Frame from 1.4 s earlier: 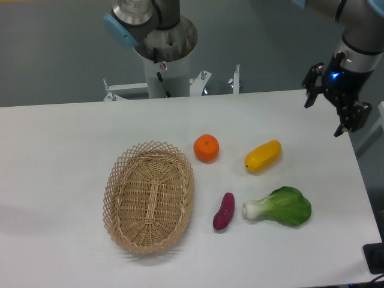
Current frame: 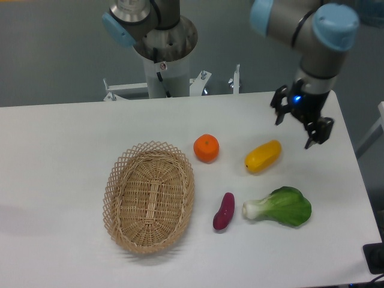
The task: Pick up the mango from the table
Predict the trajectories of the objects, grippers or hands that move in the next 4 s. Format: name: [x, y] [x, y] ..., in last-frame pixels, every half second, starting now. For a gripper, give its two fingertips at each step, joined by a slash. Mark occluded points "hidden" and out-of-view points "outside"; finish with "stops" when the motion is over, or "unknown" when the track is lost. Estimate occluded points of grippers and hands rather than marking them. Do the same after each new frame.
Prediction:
yellow mango: [263, 156] [263, 156] [263, 156] [263, 156] [263, 156] [263, 156] [269, 164] [281, 171] [296, 172]
gripper: [308, 144]/[281, 122] [283, 155]/[258, 135] [275, 162]/[252, 142] [270, 165]/[249, 144] [269, 163]/[249, 143] [266, 161]/[254, 150] [275, 165]/[264, 155] [287, 182]/[272, 172] [307, 175]/[288, 165]

